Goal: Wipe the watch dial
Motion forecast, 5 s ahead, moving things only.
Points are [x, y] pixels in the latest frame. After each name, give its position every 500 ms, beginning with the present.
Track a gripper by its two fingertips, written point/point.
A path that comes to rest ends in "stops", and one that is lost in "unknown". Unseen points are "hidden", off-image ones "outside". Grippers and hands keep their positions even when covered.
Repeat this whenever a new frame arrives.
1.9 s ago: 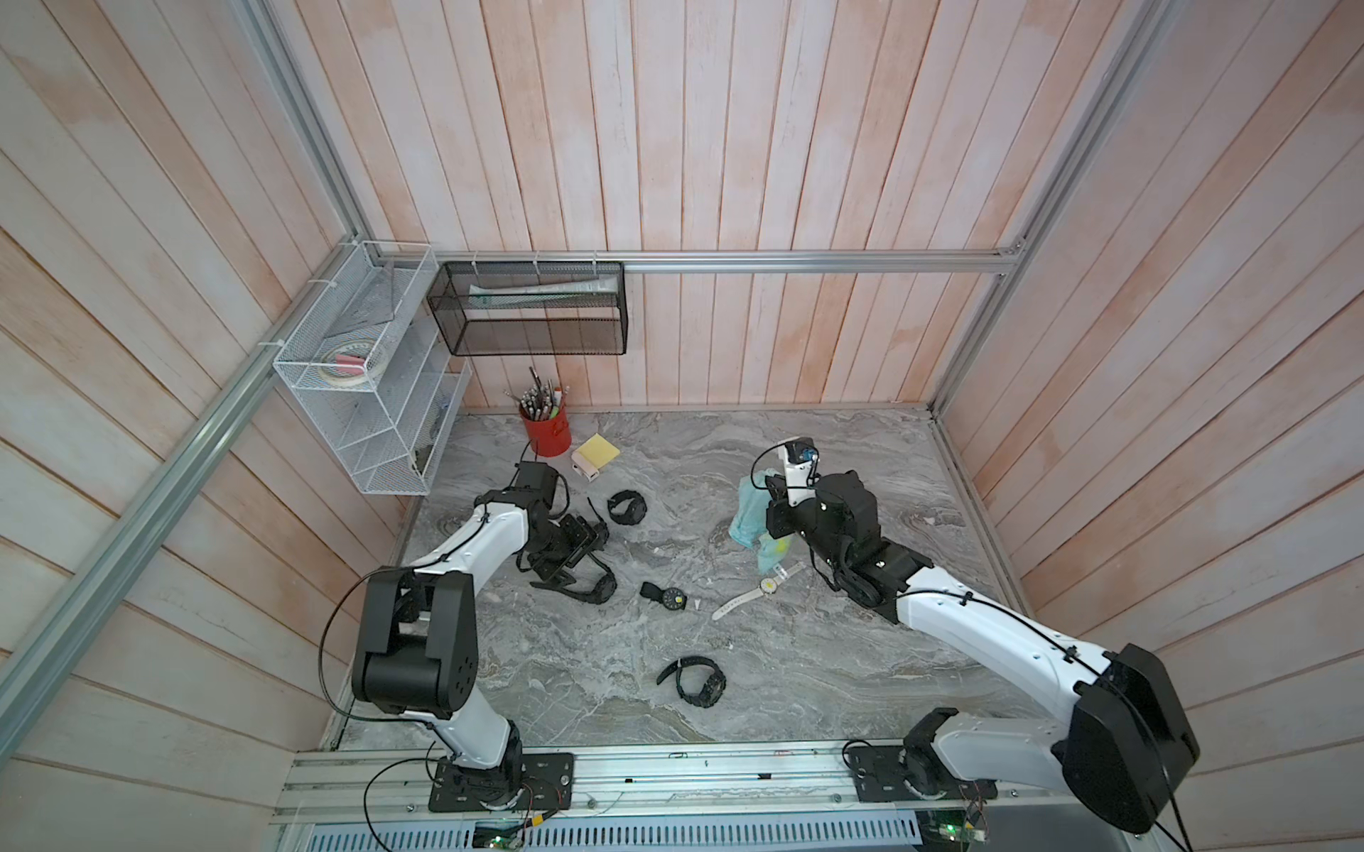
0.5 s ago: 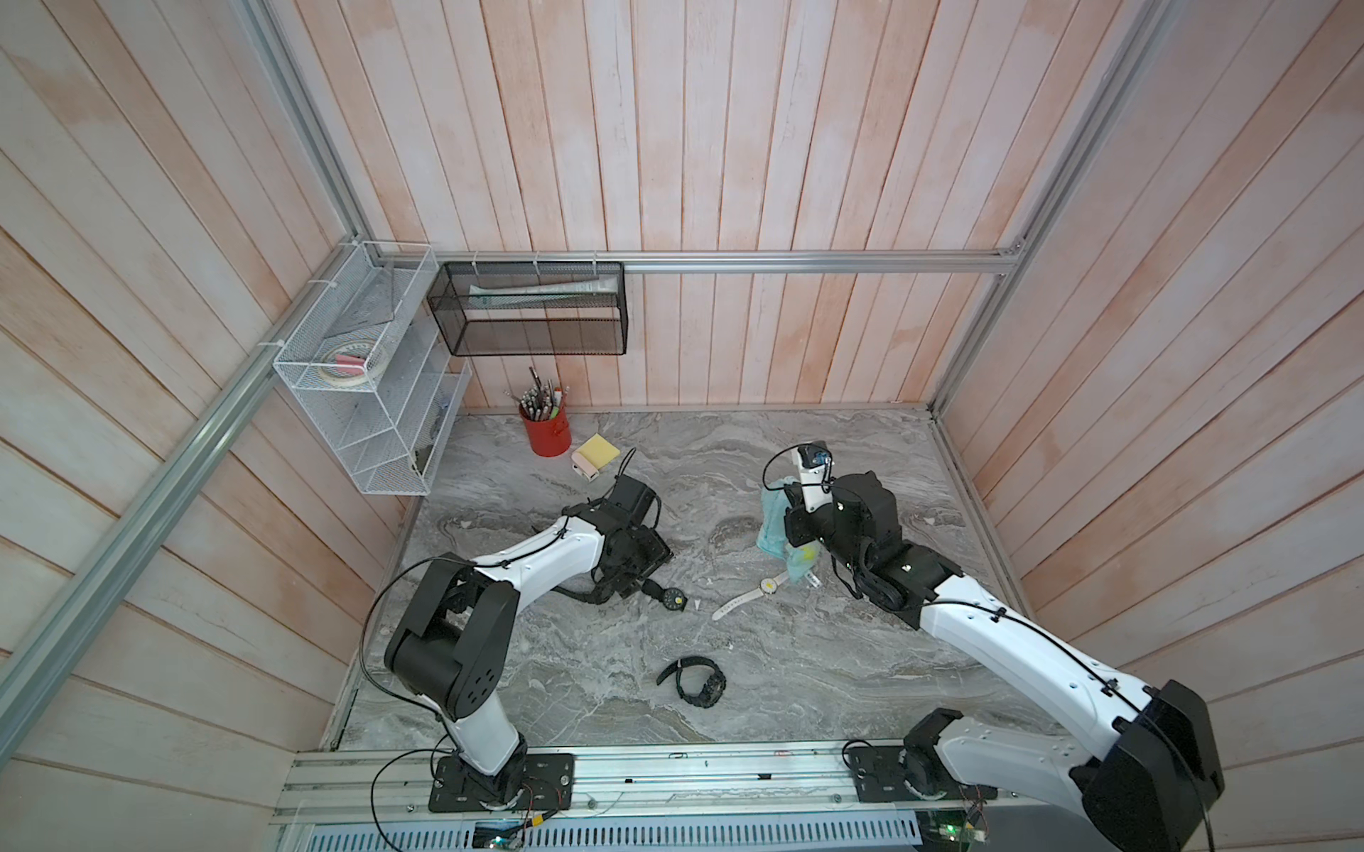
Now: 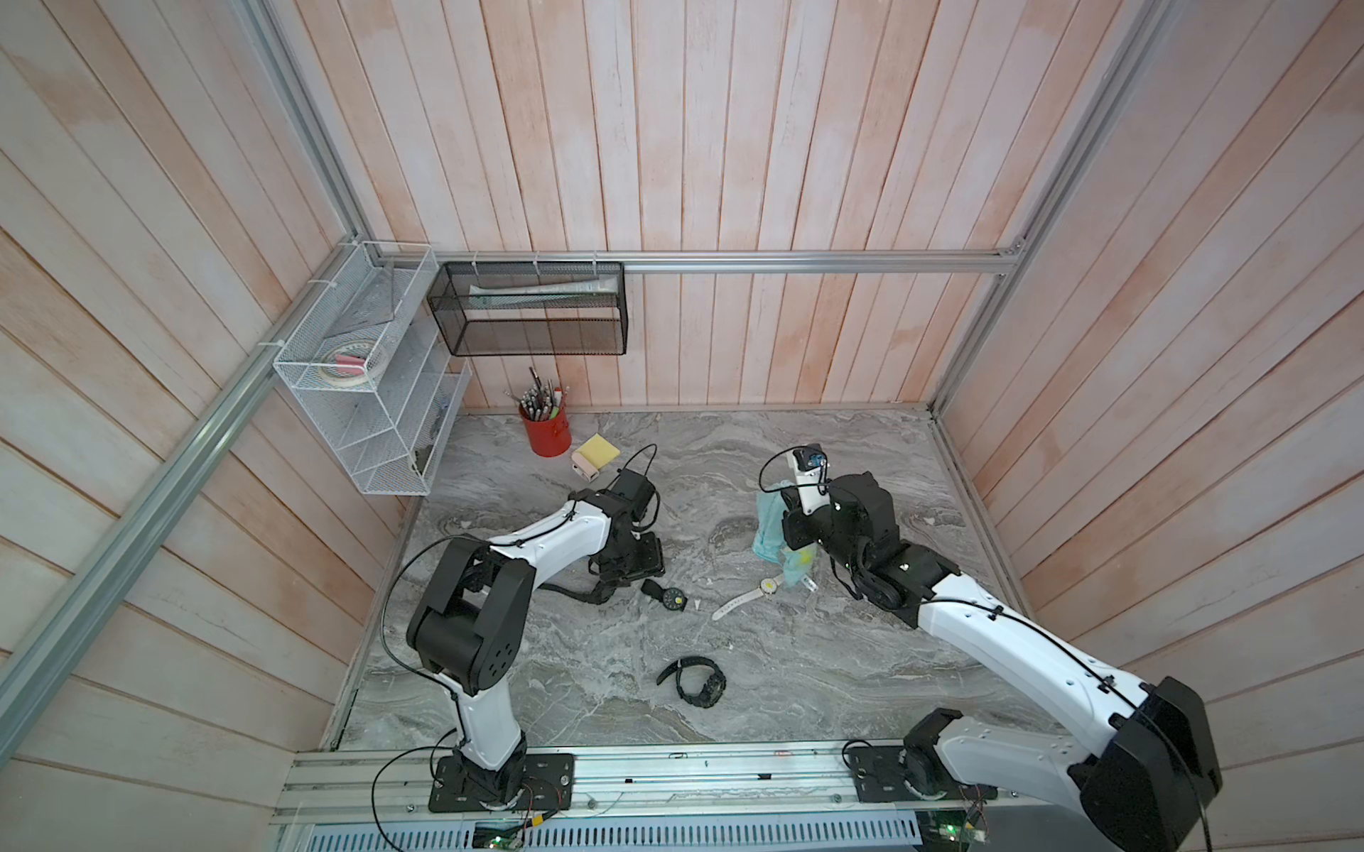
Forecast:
teal and yellow cloth: [782, 539] [782, 539] [782, 541] [775, 551] [755, 570] [738, 589] [731, 613] stops
robot's left gripper: [630, 582]/[661, 574] [633, 583]/[661, 581] [636, 587]/[656, 587] [637, 591]/[661, 592] [633, 597]/[657, 598] [637, 598]/[654, 599] [646, 598]/[656, 598] stops
robot's right gripper: [783, 491]/[784, 490] [783, 493]/[784, 492] [784, 494]/[785, 494] [775, 505]/[776, 504] [757, 520]/[758, 519] [727, 551]/[727, 550] [707, 582]/[707, 581] [688, 589]/[688, 588] stops

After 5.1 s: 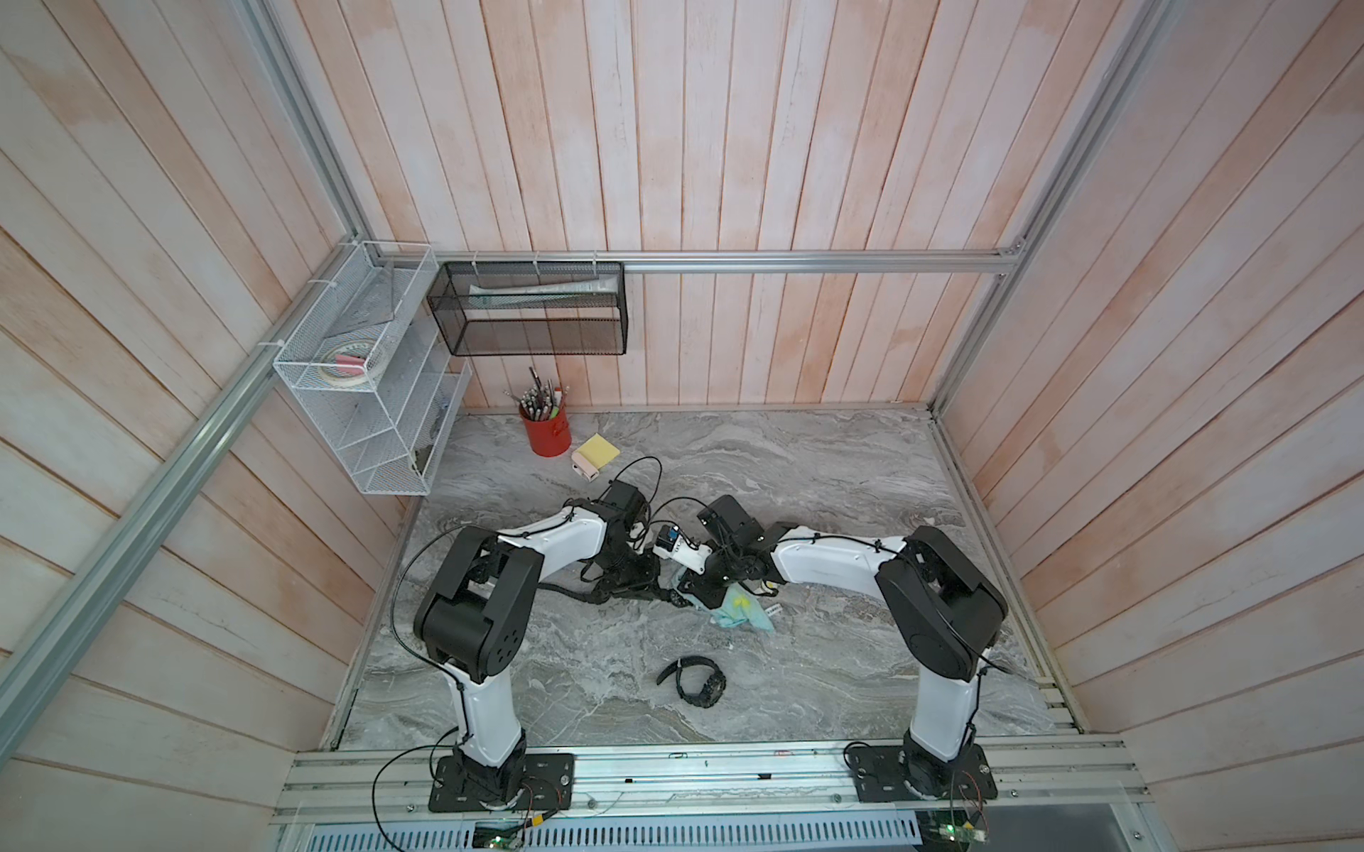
robot's right gripper: [680, 590]/[680, 589] [684, 599]/[685, 598] [691, 589]/[691, 588] [700, 574]/[701, 573] [684, 602]/[685, 601] [687, 590]/[688, 589] [697, 580]/[698, 579] [678, 567]/[678, 567] [671, 582]/[671, 581] [679, 575]/[679, 575] [696, 568]/[697, 568]

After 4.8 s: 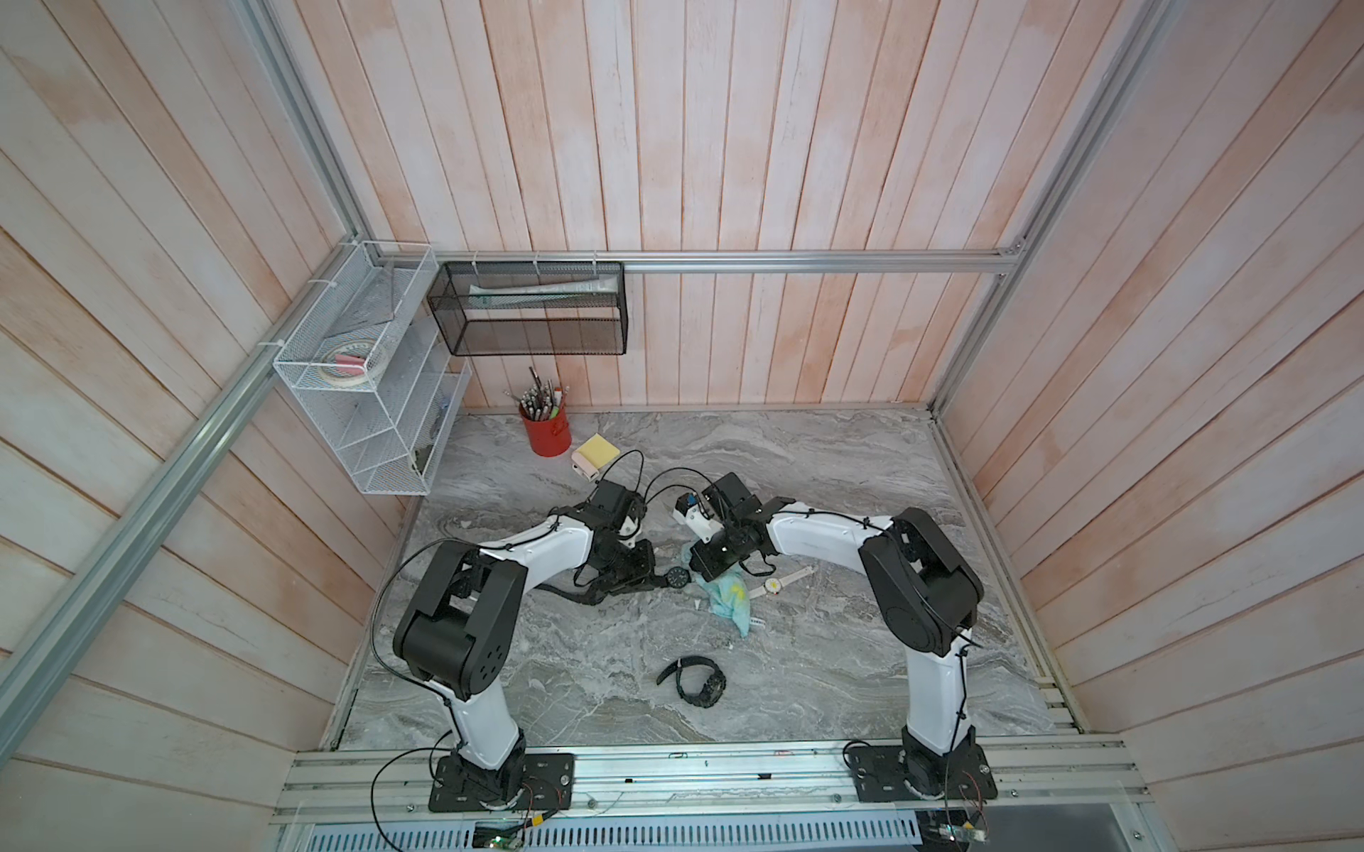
teal and yellow cloth: [723, 590] [727, 594] [724, 597] [726, 596] [723, 568] [737, 541] [737, 515] [767, 526] [788, 526] stops
small black watch: [669, 577] [667, 577] [667, 579] [667, 577] [667, 554] [667, 547] [667, 547] hidden hidden [667, 547] [667, 547]
robot's left gripper: [654, 586]/[657, 585] [651, 585]/[655, 584] [651, 585]/[654, 584] [651, 585]/[654, 584] [655, 555]/[658, 554] [640, 559]/[663, 553] [635, 556]/[667, 547] [674, 621]/[707, 607] [690, 660]/[723, 642] [703, 671]/[728, 658] [711, 680]/[732, 671]
robot's right gripper: [692, 567]/[693, 567] [692, 560]/[692, 559] [673, 583]/[673, 582] [695, 574]/[695, 573] [700, 540]/[701, 539] [725, 509]/[726, 508] [735, 482]/[736, 481] [770, 484]/[771, 484] [792, 484]/[793, 483] [798, 492]/[799, 492] [800, 492]/[801, 491]

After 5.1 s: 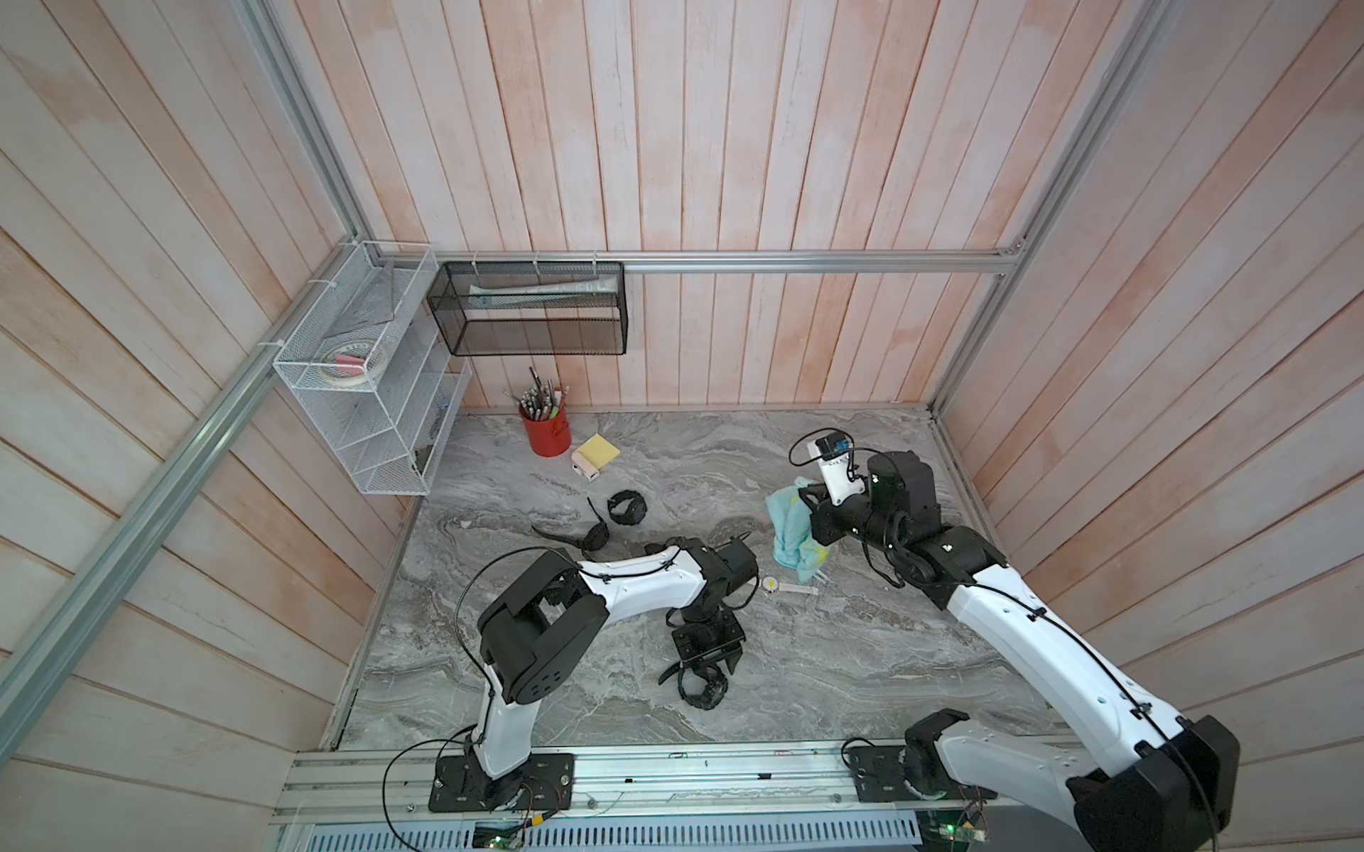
teal and yellow cloth: [797, 530] [797, 532] [793, 538] [767, 547] [701, 573] [702, 566] [703, 564] [686, 575] [705, 562] [697, 565] [693, 571]
chunky black watch with looped strap: [697, 682] [701, 679] [701, 655] [678, 550] [676, 520] stops
robot's left gripper: [711, 681]/[731, 673] [719, 675]/[724, 674] [718, 652]/[721, 651] [689, 533]/[691, 531] [685, 504]/[686, 502] stops
robot's right gripper: [801, 492]/[802, 491] [802, 494]/[802, 493] [796, 498]/[797, 498] [766, 514]/[767, 514] [699, 533]/[700, 533] [689, 523]/[690, 522] [698, 514]/[698, 513] [678, 532]/[679, 532] [698, 513]/[699, 512] [686, 524]/[686, 523] [679, 525]/[680, 524]

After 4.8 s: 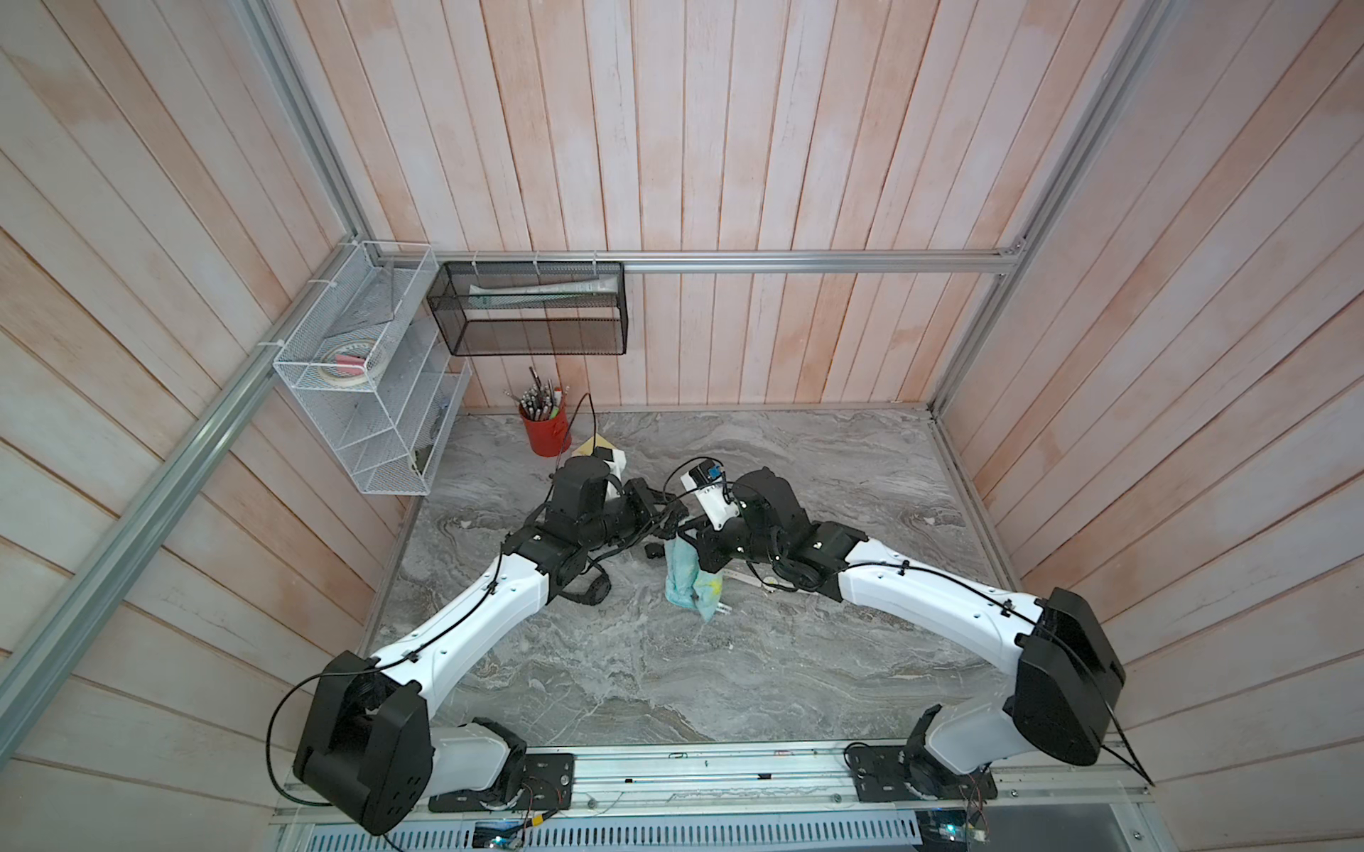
teal and yellow cloth: [690, 573] [697, 567] [702, 562] [696, 565] [698, 568] [704, 564] [690, 571] [688, 573] [703, 560] [715, 553] [716, 543]
robot's right gripper: [677, 531]/[678, 530] [684, 521]/[684, 520] [693, 515]/[693, 515] [683, 525]/[684, 525] [689, 521]/[690, 520] [695, 519]/[696, 519] [678, 529]/[678, 528] [679, 526]/[680, 525] [698, 513]/[699, 513] [701, 509]/[702, 509] [714, 503]/[715, 503]

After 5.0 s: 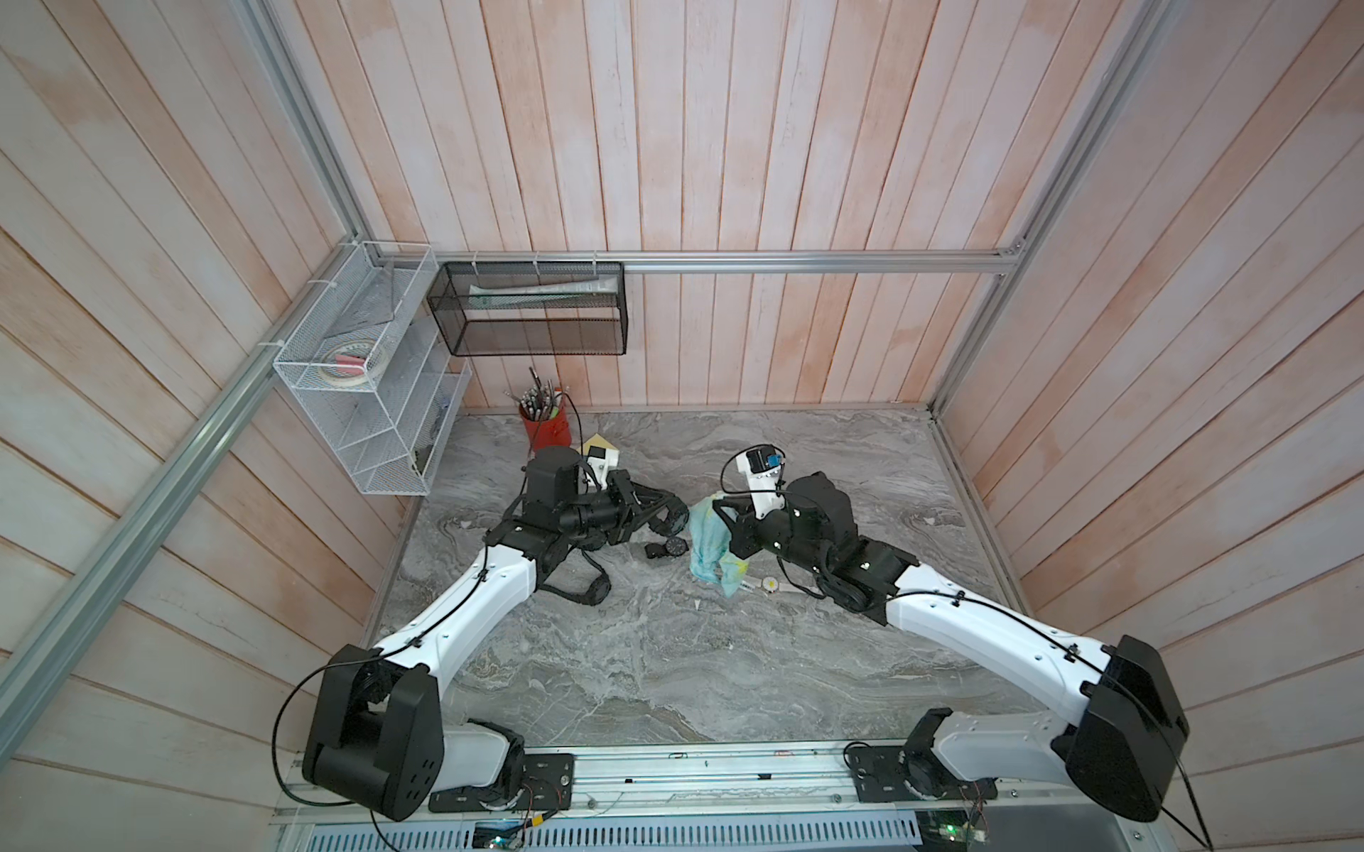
teal and yellow cloth: [716, 543] [702, 562] [691, 566] [691, 562] [700, 552] [726, 540] [726, 544] [705, 551] [726, 534] [782, 534] [816, 541]
robot's right gripper: [714, 503]/[715, 503] [699, 523]/[699, 522] [676, 527]/[676, 526] [685, 514]/[685, 514] [694, 507]/[695, 507] [728, 487]/[729, 487] [728, 516]/[729, 516] [684, 519]/[685, 518] [720, 495]/[721, 494] [807, 476]/[808, 476] [824, 496]/[825, 496]

